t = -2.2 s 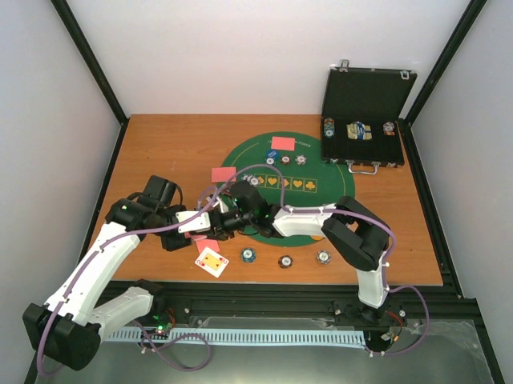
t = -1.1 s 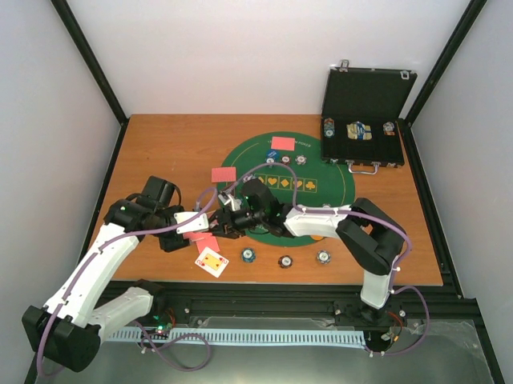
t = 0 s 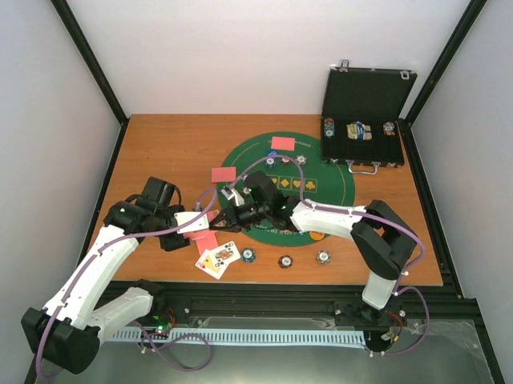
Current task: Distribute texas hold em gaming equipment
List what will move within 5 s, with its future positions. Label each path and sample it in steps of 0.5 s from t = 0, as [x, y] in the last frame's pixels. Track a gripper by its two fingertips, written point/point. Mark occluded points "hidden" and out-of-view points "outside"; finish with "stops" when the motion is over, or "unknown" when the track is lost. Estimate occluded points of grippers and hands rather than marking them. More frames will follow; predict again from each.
red-backed playing card: [205, 222] [236, 196] [227, 175] [221, 171] stops
robot's right gripper: [210, 227]/[210, 227] [241, 196]/[242, 196] [231, 174]/[232, 174] [226, 168]/[235, 173] [239, 163]/[250, 167] [218, 223]/[228, 226] [198, 227]/[207, 230] [184, 231]/[193, 234] [190, 230]/[198, 233] [197, 227]/[203, 230] [205, 225]/[211, 227]

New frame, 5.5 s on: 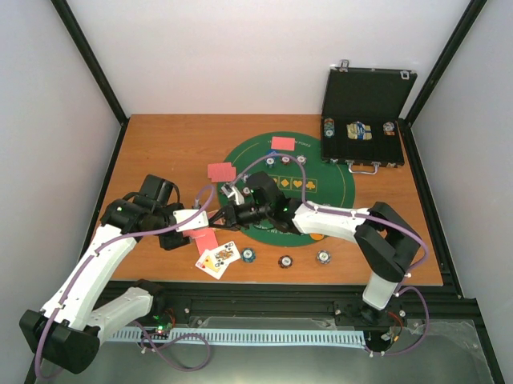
red-backed playing card: [200, 226] [208, 216] [254, 167] [280, 139] [286, 136] [286, 141] stops
robot's right gripper: [208, 224]/[209, 224] [220, 215]/[220, 215] [265, 168]/[266, 168] [291, 129]/[291, 129] [293, 140]/[298, 145] [297, 132]/[315, 146] [244, 208]/[259, 214] [205, 223]/[217, 226] [186, 226]/[197, 230] [190, 226]/[199, 230] [200, 222]/[207, 225]

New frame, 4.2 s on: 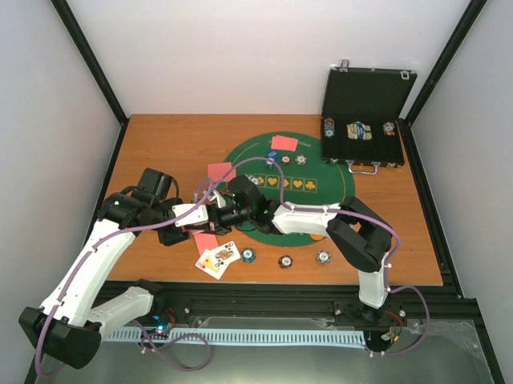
robot's right gripper: [185, 227]/[195, 231] [195, 224]/[204, 228] [200, 222]/[208, 225] [186, 230]/[194, 234] [196, 225]/[202, 228] [201, 224]/[204, 226] [209, 227]/[216, 230] [212, 229]/[222, 232] [195, 221]/[204, 224] [178, 228]/[187, 232] [192, 224]/[200, 227]

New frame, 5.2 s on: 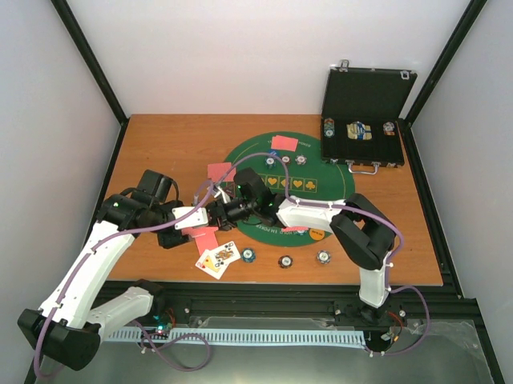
red-backed black number card with yellow patch: [203, 226] [208, 227] [214, 235] [228, 274] [231, 283] stops
red-backed playing card: hidden hidden hidden hidden hidden hidden hidden [197, 226] [198, 226] [199, 226] [232, 219]
robot's right gripper: [194, 225]/[201, 227] [198, 224]/[206, 227] [201, 222]/[211, 226] [222, 229]/[227, 231] [203, 222]/[214, 227] [183, 229]/[193, 233] [188, 229]/[196, 234] [200, 224]/[206, 228] [205, 225]/[208, 226] [209, 223]/[209, 223] [227, 218]/[227, 218]

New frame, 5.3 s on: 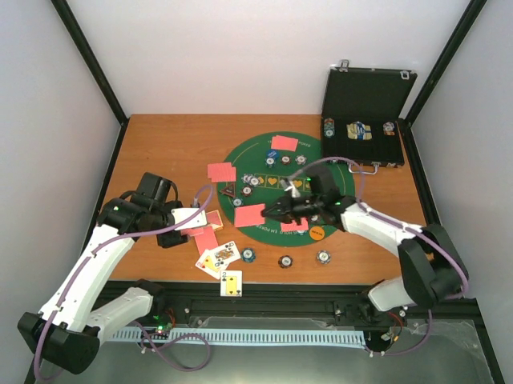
red-backed playing card: [249, 215] [291, 217] [298, 224] stops
red-backed black number card with yellow patch: hidden hidden hidden hidden hidden hidden hidden [200, 226] [213, 213] [227, 199] [237, 189]
robot's right gripper: [262, 214]/[262, 214] [304, 216]/[304, 216] [308, 219]/[314, 224] [283, 201]/[298, 209] [215, 222]/[228, 226] [189, 230]/[201, 235] [180, 231]/[191, 237] [193, 229]/[201, 233] [198, 225]/[206, 230] [205, 226]/[206, 227] [250, 182]/[250, 182]

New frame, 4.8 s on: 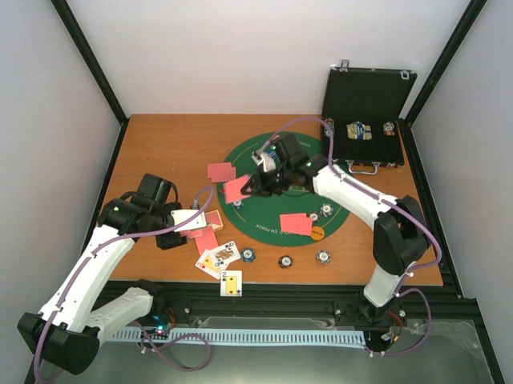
red-backed black number card with yellow patch: [237, 189] hidden hidden hidden [276, 182] stops
robot's right gripper: [241, 193]/[241, 193] [288, 171]/[288, 171] [280, 181]/[280, 180] [268, 196]/[279, 181] [282, 179]/[300, 175] [277, 181]/[290, 184] [271, 175]/[282, 179] [258, 168]/[272, 173] [201, 211]/[214, 214] [190, 220]/[202, 224] [181, 228]/[192, 234]

